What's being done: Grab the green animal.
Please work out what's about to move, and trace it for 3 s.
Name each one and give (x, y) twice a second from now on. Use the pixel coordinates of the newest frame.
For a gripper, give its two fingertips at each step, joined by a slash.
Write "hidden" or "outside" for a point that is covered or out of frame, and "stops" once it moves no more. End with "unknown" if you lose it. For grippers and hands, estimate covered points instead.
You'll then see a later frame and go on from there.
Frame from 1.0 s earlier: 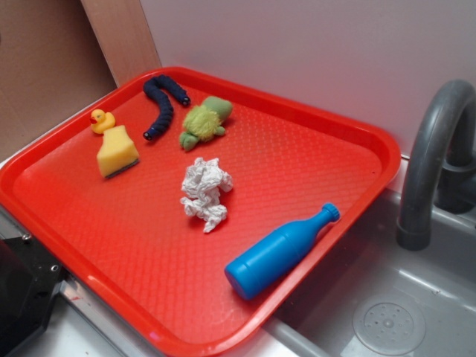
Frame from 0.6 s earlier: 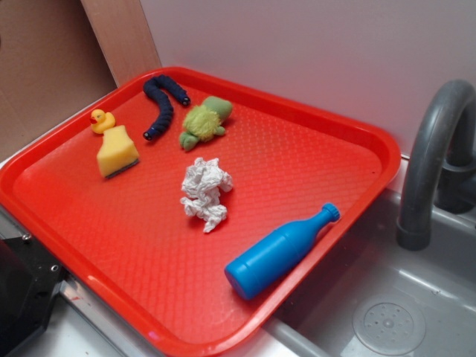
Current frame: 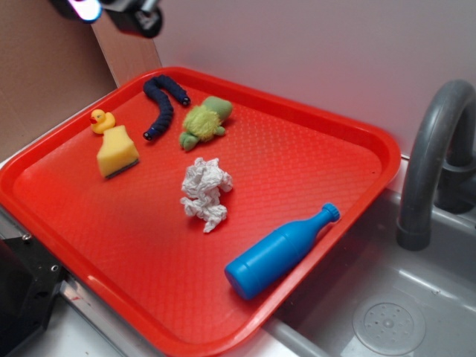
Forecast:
green plush turtle: (205, 122) (205, 122) (205, 122) (204, 123) (178, 102) (128, 49) (97, 25)
robot's right gripper: (108, 16)/(154, 25) (167, 47)/(212, 60) (184, 85)/(225, 98) (210, 115)/(248, 125) (190, 94)/(217, 105) (148, 44)/(174, 61) (121, 5)/(149, 19)

